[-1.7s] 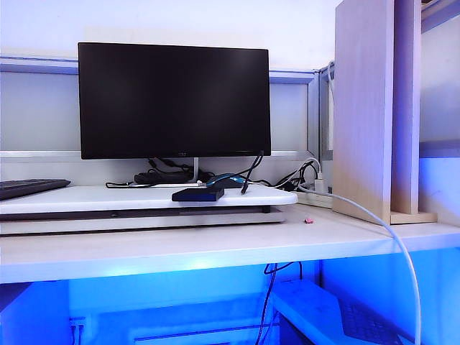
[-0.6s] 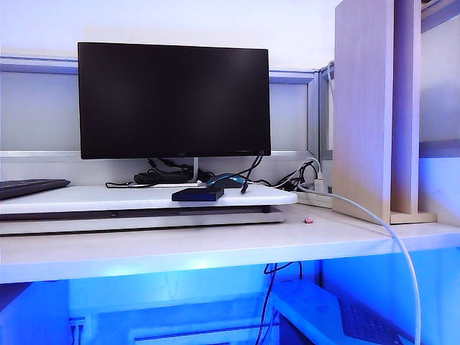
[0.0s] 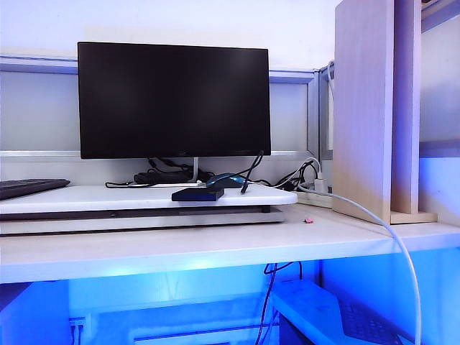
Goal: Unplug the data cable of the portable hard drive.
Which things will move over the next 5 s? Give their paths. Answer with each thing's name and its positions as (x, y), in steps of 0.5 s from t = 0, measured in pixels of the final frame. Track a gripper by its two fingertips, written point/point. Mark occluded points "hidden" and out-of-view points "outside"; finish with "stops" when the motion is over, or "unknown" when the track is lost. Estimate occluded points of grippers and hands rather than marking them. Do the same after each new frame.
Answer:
black data cable: (246, 172) (246, 172) (246, 172) (246, 172) (246, 172) (246, 172) (246, 172) (246, 172) (246, 172) (245, 178) (249, 185)
robot's left gripper: outside outside (35, 11)/outside (82, 130)/(93, 72) (113, 160)/(123, 109) (152, 211)/(164, 165) (175, 204)/(185, 161) (179, 213)/(189, 171) (186, 211)/(195, 174) (191, 190)/(192, 186) (194, 188)/(195, 185)
robot's right gripper: outside outside outside outside/(457, 24) (362, 29)/(403, 61) (313, 73)/(349, 100) (286, 99)/(320, 124) (274, 94)/(307, 119) (274, 94)/(307, 119) (274, 94)/(307, 119) (258, 83)/(289, 108)

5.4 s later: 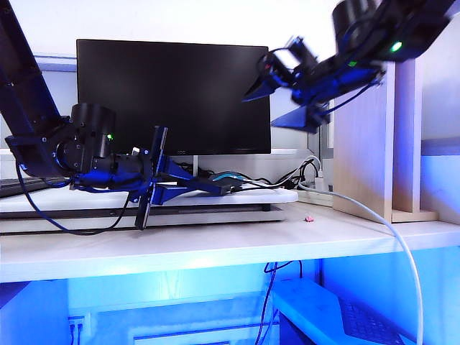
black portable hard drive: (205, 185) (213, 170) (218, 153) (223, 142) (223, 139) (221, 138) (218, 139) (215, 135) (228, 143) (203, 157) (169, 185)
black data cable: (254, 185) (259, 180) (270, 168) (277, 162) (277, 160) (276, 160) (272, 160) (268, 156) (287, 151) (286, 162) (282, 181)
robot's left gripper: (197, 185)/(198, 182) (202, 173)/(203, 169) (207, 153)/(207, 149) (210, 146)/(210, 142) (210, 144)/(210, 140) (209, 144)/(209, 140) (210, 146)/(210, 141) (210, 143)/(210, 139) (214, 150)/(214, 145) (198, 156)/(198, 152) (163, 186)/(164, 182)
robot's right gripper: (241, 97)/(269, 123) (227, 117)/(251, 146) (225, 118)/(247, 146) (228, 121)/(246, 143) (234, 120)/(242, 130) (237, 122)/(238, 124) (237, 126)/(238, 128) (232, 122)/(234, 123) (253, 116)/(254, 118) (255, 133)/(256, 134) (254, 164)/(256, 166)

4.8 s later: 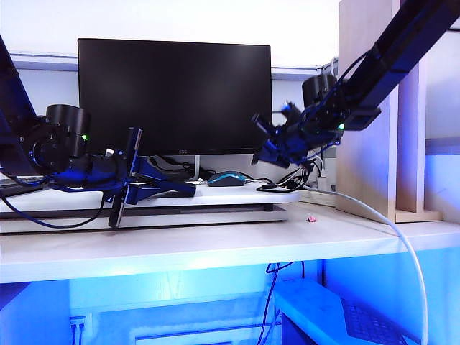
black portable hard drive: (172, 186) (160, 184) (153, 183) (149, 181) (153, 184) (150, 177) (143, 182) (139, 187) stops
black data cable: (282, 179) (282, 186) (282, 189) stops
robot's left gripper: (170, 187)/(171, 183) (149, 185)/(154, 162) (146, 185)/(152, 145) (143, 184)/(147, 144) (145, 184)/(151, 145) (142, 184)/(161, 151) (112, 163)/(140, 146) (113, 147)/(144, 144) (106, 92)/(138, 91) (95, 26)/(129, 23) outside
robot's right gripper: (253, 155)/(255, 157) (250, 162)/(262, 173) (244, 157)/(263, 177) (243, 137)/(262, 158) (239, 140)/(258, 161) (238, 140)/(258, 159) (238, 132)/(258, 150) (233, 137)/(256, 149) (241, 98)/(265, 107) (250, 28)/(276, 38) outside

